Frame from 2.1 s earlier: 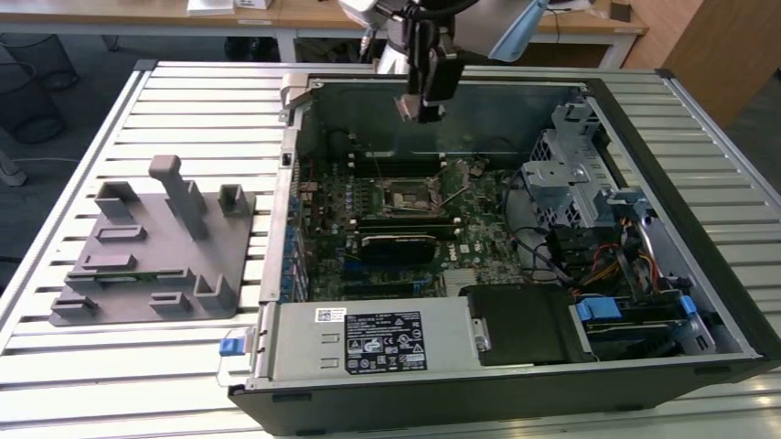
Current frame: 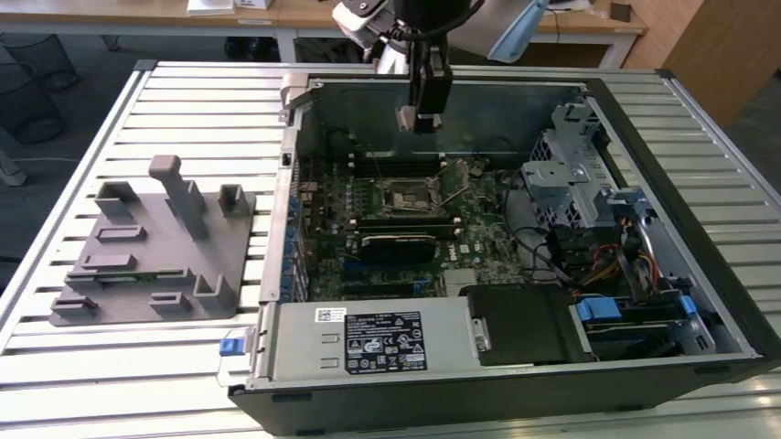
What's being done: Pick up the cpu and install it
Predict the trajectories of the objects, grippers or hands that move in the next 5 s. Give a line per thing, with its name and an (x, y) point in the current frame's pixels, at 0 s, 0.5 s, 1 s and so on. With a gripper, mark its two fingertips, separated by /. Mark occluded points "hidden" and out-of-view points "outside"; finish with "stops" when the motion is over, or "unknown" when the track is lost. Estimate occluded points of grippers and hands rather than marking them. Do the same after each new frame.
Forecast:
square silver CPU: (416, 117) (415, 120) (414, 124) (414, 129) (414, 135) (414, 139) (413, 144) (412, 149) (412, 152) stops
gripper: (421, 147)/(415, 124) (420, 149)/(414, 127) (418, 151)/(413, 129) (418, 156)/(412, 134) (417, 161)/(412, 139) (416, 166)/(412, 144) (416, 170)/(411, 148) (415, 174)/(411, 152) (415, 178)/(410, 156) stops

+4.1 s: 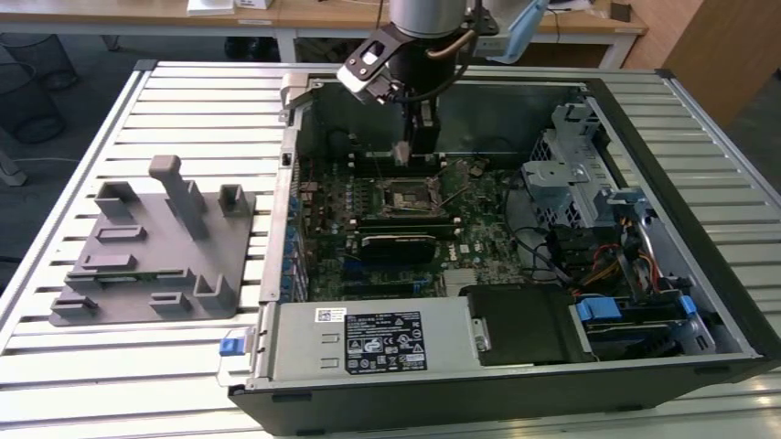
square silver CPU: (412, 152) (412, 154) (412, 156) (412, 158) (412, 160) (411, 161) (411, 164) (411, 166) (411, 169) (411, 173) (411, 176)
gripper: (415, 178)/(410, 157) (415, 181)/(410, 159) (415, 182)/(410, 160) (414, 183)/(410, 161) (414, 185)/(410, 163) (414, 186)/(410, 165) (414, 188)/(409, 166) (413, 191)/(409, 169) (414, 194)/(409, 172) stops

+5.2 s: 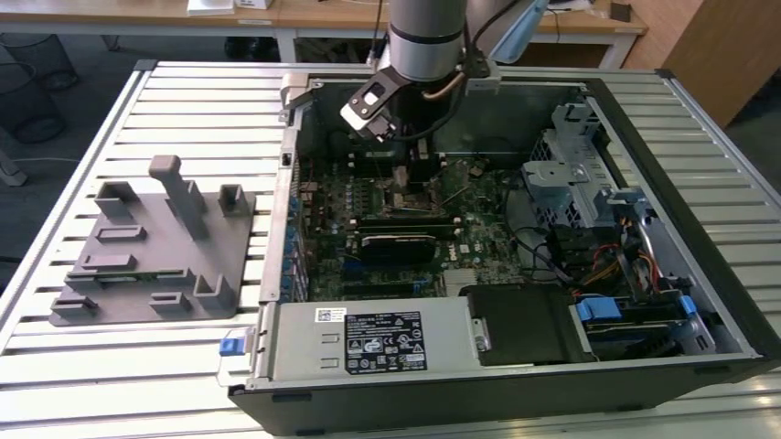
square silver CPU: (411, 177) (411, 181) (410, 184) (410, 186) (410, 188) (409, 190) stops
gripper: (413, 202)/(410, 180) (413, 206)/(410, 184) (413, 208)/(409, 187) (412, 210)/(409, 189) (412, 212)/(409, 191) stops

